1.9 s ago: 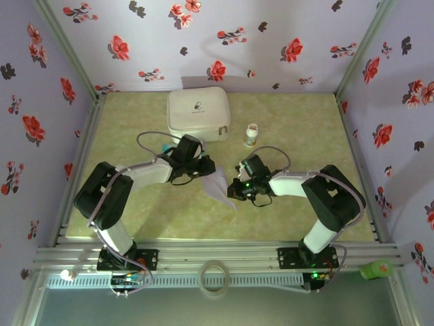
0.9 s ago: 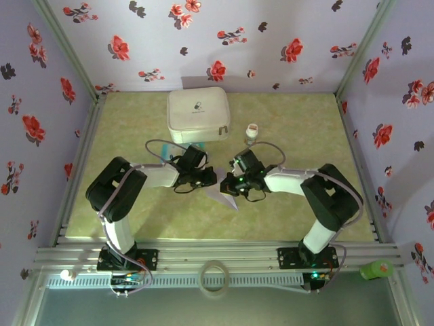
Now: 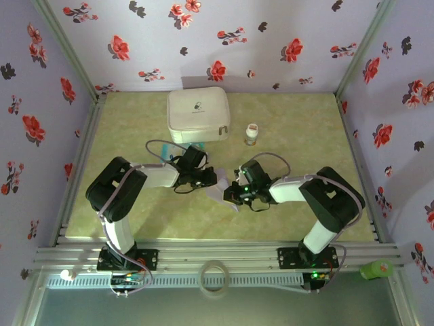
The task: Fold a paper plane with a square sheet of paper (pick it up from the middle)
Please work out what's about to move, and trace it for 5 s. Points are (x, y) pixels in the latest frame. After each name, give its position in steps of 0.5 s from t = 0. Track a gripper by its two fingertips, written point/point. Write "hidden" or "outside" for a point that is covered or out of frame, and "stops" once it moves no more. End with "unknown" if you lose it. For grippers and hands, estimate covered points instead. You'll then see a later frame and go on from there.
robot's left gripper: (215, 181)/(215, 181) (215, 181)/(215, 181) (215, 181)/(215, 181) (214, 181)/(215, 181) (223, 182)/(223, 182) (224, 187)/(225, 187) (214, 179)/(214, 179) (205, 172)/(205, 171) (200, 167)/(201, 166) (214, 171)/(215, 171) (219, 178)/(221, 178)
robot's right gripper: (223, 199)/(224, 199) (234, 210)/(235, 210) (230, 194)/(230, 195) (230, 200)/(230, 200) stops

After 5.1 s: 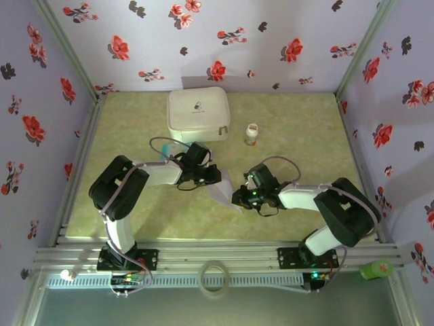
robot's right gripper: (232, 202)/(234, 202) (245, 197)/(251, 201) (249, 204)/(256, 210) (245, 206)/(251, 211) (243, 209)/(248, 214) (242, 209)/(247, 214) (240, 206)/(245, 210) (241, 205)/(245, 208) (241, 204)/(246, 207) (243, 202)/(245, 204) (243, 201)/(243, 202)

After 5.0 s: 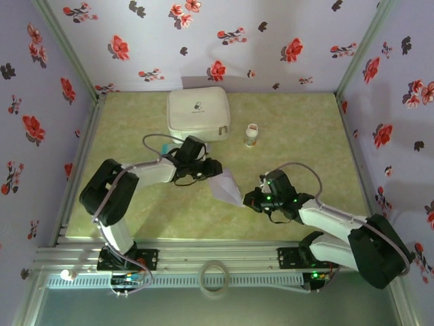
lavender folded paper: (225, 187) (241, 168) (255, 164) (257, 167) (244, 179) (241, 181) (242, 182) (242, 184) (242, 186) stops
robot's left gripper: (216, 173)/(222, 171) (203, 159)/(209, 157) (189, 160)/(196, 157) (184, 161)/(191, 158) (176, 160)/(183, 156) (175, 164)/(182, 160) (186, 164)/(193, 160) (196, 166)/(202, 163) (211, 167)/(215, 164) (214, 167)/(218, 164) (229, 170)/(233, 168)
robot's right gripper: (243, 201)/(243, 202) (252, 183)/(252, 183) (261, 182)/(261, 182) (267, 181)/(267, 181) (243, 198)/(246, 196) (224, 202)/(232, 199) (237, 184)/(240, 186) (238, 191)/(239, 192) (233, 194)/(234, 195) (233, 194)/(237, 197) (254, 190)/(258, 194)

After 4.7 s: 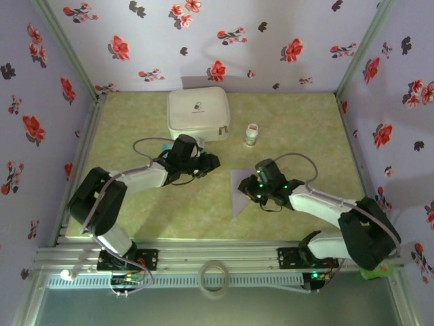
robot's left gripper: (217, 167)/(221, 164) (234, 172)/(237, 170) (234, 180)/(236, 178) stops
robot's right gripper: (240, 189)/(244, 192) (255, 189)/(260, 193) (254, 186)/(261, 193) (252, 187)/(258, 194) (252, 185)/(258, 192) (252, 185)/(258, 192) (251, 187)/(256, 193) (247, 192)/(253, 198) (245, 188)/(250, 194) (244, 182)/(249, 186) (245, 179)/(249, 182)

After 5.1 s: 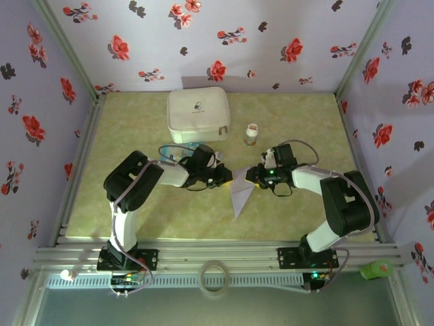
robot's left gripper: (231, 180)/(233, 179) (230, 180)/(233, 178) (224, 173)/(228, 171) (233, 180)/(235, 179) (233, 181)/(235, 180) (232, 181)/(235, 179) (230, 175)/(233, 173) (230, 182)/(237, 183) (234, 190)/(243, 196) (234, 193)/(242, 199) (232, 192)/(238, 197)

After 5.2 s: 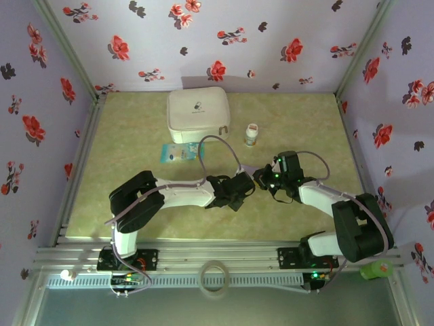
robot's left gripper: (233, 193)/(238, 196) (235, 194)/(236, 194) (236, 190)/(236, 190) (240, 190)/(240, 190) (241, 196)/(241, 196) (242, 195)/(243, 195) (245, 195)/(245, 195) (247, 193)/(247, 193) stops
robot's right gripper: (251, 178)/(252, 178) (251, 178)/(255, 182) (260, 176)/(266, 182) (258, 179)/(264, 185) (256, 181)/(258, 184) (250, 182)/(250, 183) (250, 183)/(251, 183) (256, 178)/(256, 178) (252, 177)/(252, 178) stops

